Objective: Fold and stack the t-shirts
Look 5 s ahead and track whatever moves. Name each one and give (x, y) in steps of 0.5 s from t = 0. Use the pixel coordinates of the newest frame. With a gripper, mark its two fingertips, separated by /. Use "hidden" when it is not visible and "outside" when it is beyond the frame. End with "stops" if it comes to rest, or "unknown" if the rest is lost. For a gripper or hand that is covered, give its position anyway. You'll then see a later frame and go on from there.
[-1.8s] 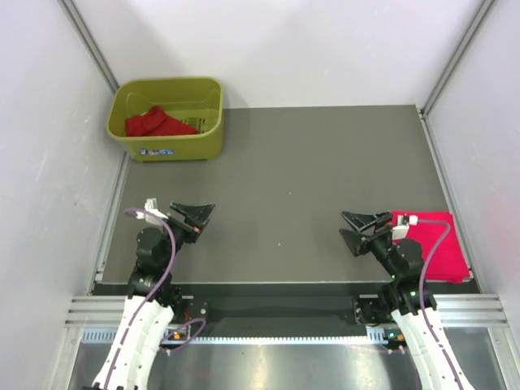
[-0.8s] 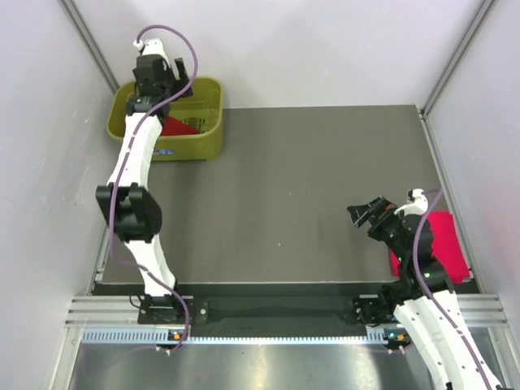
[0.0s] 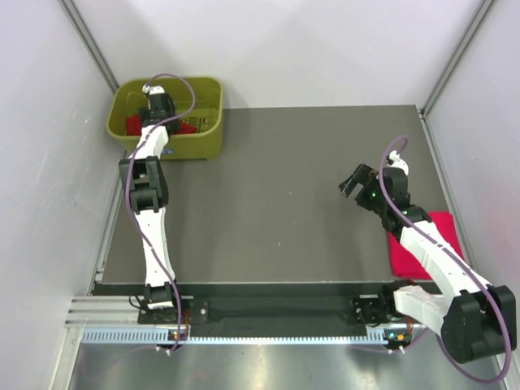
dark red t-shirt: (158, 126) (159, 125) (158, 124) (158, 124) (158, 124) (157, 124) (158, 119) (175, 105) (199, 158) (213, 217) (215, 229)
robot's left gripper: (150, 132)/(169, 127) (160, 114)/(160, 114) (155, 35)/(155, 35) (145, 89)/(165, 81) (151, 135)/(170, 128) (157, 126)/(157, 126) (156, 102)/(156, 102) (163, 60)/(163, 60) (171, 85)/(171, 85) (185, 213)/(185, 213) (173, 229)/(173, 229)
robot's right gripper: (342, 185)/(365, 198) (339, 183)/(357, 195) (338, 190)/(356, 198) (337, 191)/(356, 199) (329, 182)/(347, 193) (328, 175)/(347, 186) (328, 175)/(347, 184) (316, 182)/(336, 189) (306, 200)/(329, 205) (275, 218)/(296, 217) (227, 196)/(243, 195)

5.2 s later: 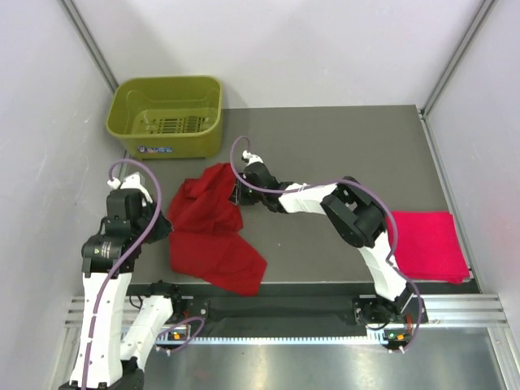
dark red t-shirt: (213, 231) (223, 229) (243, 222) (253, 216) (257, 215) (257, 215) (257, 215) (257, 215) (257, 215) (247, 213) (230, 214)
robot's left gripper: (170, 224)/(170, 224) (161, 203)/(161, 203) (183, 202)/(183, 202) (192, 162)/(200, 157) (192, 230)/(201, 224) (200, 258)/(209, 250) (205, 264)/(211, 259) (212, 266)/(216, 262) (212, 262)/(212, 262) (190, 180)/(190, 180) (125, 157)/(125, 157)
robot's right gripper: (230, 199)/(233, 199) (270, 183)/(270, 183) (324, 205)/(324, 205) (322, 177)/(332, 177) (331, 227)/(345, 227) (327, 230)/(338, 231) (327, 229)/(333, 229) (327, 226)/(332, 227) (327, 227)/(333, 228) (328, 222)/(339, 223) (315, 222)/(328, 225)

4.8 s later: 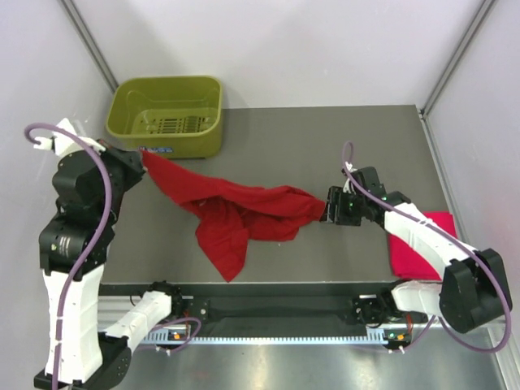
dark red t-shirt: (233, 211) (224, 218) (225, 218) (226, 219) (226, 218) (228, 215) (225, 177) (217, 147) (220, 179) (266, 204) (279, 195)
robot's left gripper: (139, 151)/(139, 151) (139, 165)/(139, 165) (150, 166)/(150, 166) (152, 165)/(152, 165) (154, 166)/(154, 166) (155, 160)/(155, 160) (145, 96)/(145, 96) (67, 39)/(67, 39) outside (149, 48)/(149, 48) (205, 96)/(205, 96)
robot's right gripper: (322, 220)/(336, 222) (307, 221)/(317, 225) (300, 212)/(304, 215) (301, 205)/(306, 209) (305, 207)/(306, 208) (309, 193)/(309, 193) (347, 92)/(347, 92) (392, 63)/(392, 63) (452, 89)/(452, 89) (388, 96)/(388, 96) (372, 118)/(372, 118)

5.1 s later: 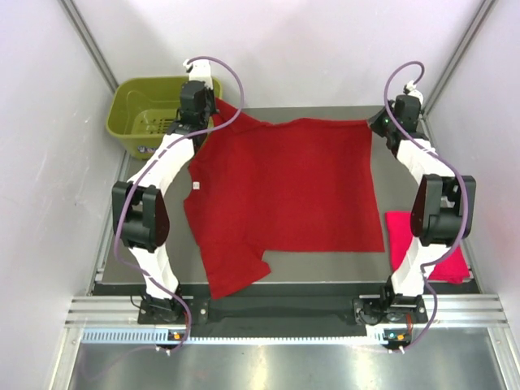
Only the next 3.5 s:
robot's left gripper: (207, 96)/(207, 96) (207, 93)/(209, 93) (192, 144)/(213, 139) (185, 204)/(205, 194) (191, 235)/(208, 221) (190, 242)/(204, 228) (198, 231)/(198, 231) (194, 200)/(198, 196)
robot's right gripper: (371, 120)/(371, 120) (371, 113)/(371, 113) (365, 144)/(383, 154) (339, 180)/(364, 188) (329, 232)/(341, 234) (346, 231)/(360, 237) (354, 228)/(367, 236) (357, 225)/(369, 234)

